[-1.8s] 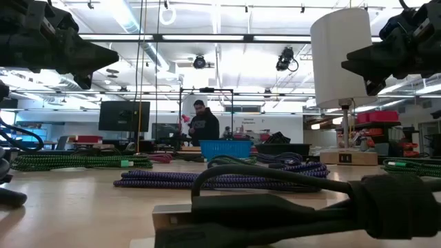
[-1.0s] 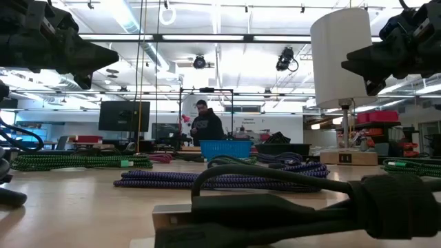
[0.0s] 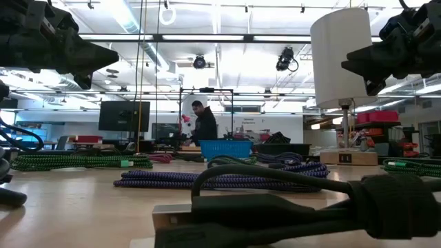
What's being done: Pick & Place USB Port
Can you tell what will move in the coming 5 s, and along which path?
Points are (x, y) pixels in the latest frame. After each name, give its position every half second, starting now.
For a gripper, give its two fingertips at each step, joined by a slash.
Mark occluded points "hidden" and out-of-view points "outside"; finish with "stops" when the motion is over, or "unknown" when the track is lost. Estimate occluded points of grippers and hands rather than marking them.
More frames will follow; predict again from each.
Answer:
purple braided cable: (279, 158) (279, 158) (279, 158) (279, 158) (279, 158) (279, 158) (279, 158) (279, 158) (279, 158) (279, 158) (267, 135)
robot's left gripper: (117, 57)/(116, 54) (117, 56)/(116, 54) (117, 41)/(116, 38) stops
robot's right gripper: (345, 60)/(341, 67) (342, 40)/(338, 47) outside (278, 23)/(282, 26) (283, 89)/(289, 87) (279, 129)/(288, 126) (277, 143)/(289, 140) (281, 151)/(293, 149) (281, 154)/(295, 153) (280, 166)/(292, 165) (280, 160)/(280, 160)

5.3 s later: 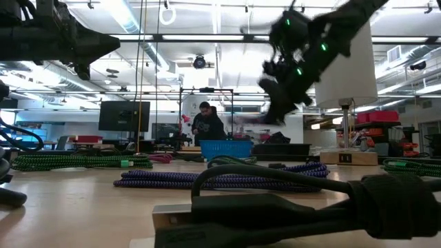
purple braided cable: (259, 121) (246, 105) (227, 117) (222, 127) (225, 130) (225, 132) (227, 144) (227, 148) stops
robot's right gripper: (263, 123)/(264, 123) (250, 101)/(250, 101) (232, 119)/(233, 119) (232, 131)/(232, 131) (232, 132)/(232, 132) (231, 135)/(232, 135) (232, 141)/(237, 139) (225, 126)/(234, 124) (265, 108)/(270, 109) (343, 117)/(345, 116) (433, 155)/(434, 149)

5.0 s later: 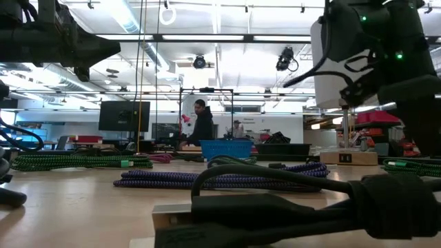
green braided cable: (420, 167) (419, 167) (386, 157) (331, 141) (249, 97) (233, 99) (234, 116) (233, 117) (233, 116) (234, 113) (234, 121)
robot's right gripper: (433, 155)/(434, 149) (436, 173)/outside (430, 184)/(430, 183) (312, 138)/(312, 138) (239, 92)/(240, 92) (226, 96)/(226, 96) (226, 109)/(226, 109) (224, 111)/(225, 111) (223, 108)/(223, 108) (227, 107)/(228, 107) (229, 118)/(229, 118)

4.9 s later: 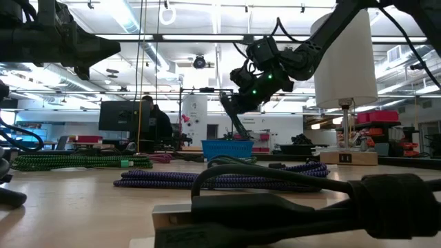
green braided cable: (234, 118) (232, 123) (225, 118) (225, 123) (224, 129) (223, 135) (221, 141) stops
robot's right gripper: (229, 114)/(229, 114) (228, 121)/(228, 121) (220, 115)/(220, 115) (222, 123)/(223, 123) (222, 128)/(225, 127) (223, 128)/(230, 126) (211, 124)/(217, 125) (218, 135)/(224, 138) (230, 144)/(242, 143) (229, 149)/(244, 149) (231, 159)/(246, 159)

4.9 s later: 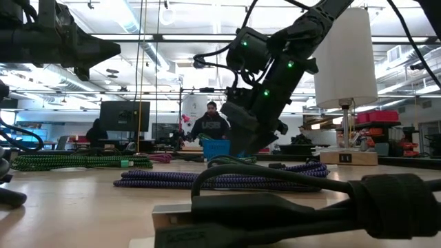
green braided cable: (232, 163) (236, 163) (231, 148) (222, 103) (224, 112) (227, 122) (228, 127) (227, 128) (228, 128) (228, 131) (228, 136)
robot's right gripper: (231, 159)/(246, 159) (233, 167)/(243, 167) (227, 150)/(227, 150) (222, 100)/(222, 100) (228, 97)/(228, 97) (228, 120)/(228, 120) (228, 129)/(229, 129) (228, 129)/(228, 129) (227, 130)/(227, 130) (228, 133)/(229, 133) (232, 137)/(232, 137)

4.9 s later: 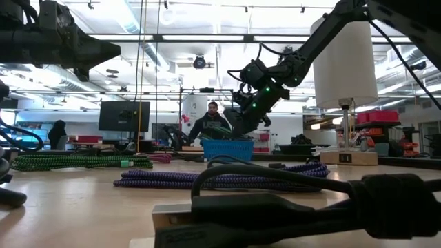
black cable: (182, 157) (182, 157) (182, 157) (182, 157) (182, 157) (182, 157) (182, 157) (182, 157) (182, 157) (166, 134) (145, 105)
robot's left gripper: (120, 51)/(119, 48) (120, 51)/(119, 48) (120, 51)/(119, 48) (120, 51)/(119, 48) (120, 51)/(119, 49) (129, 65)/(129, 64) (156, 104)/(160, 107) (170, 139)/(173, 142) (173, 153)/(176, 156) (168, 155)/(168, 155) (136, 105)/(136, 105)
robot's right gripper: (232, 137)/(232, 137) (229, 137)/(230, 137) (226, 135)/(231, 135) (210, 108)/(215, 110) (198, 104)/(203, 106) (179, 86)/(183, 91) stops

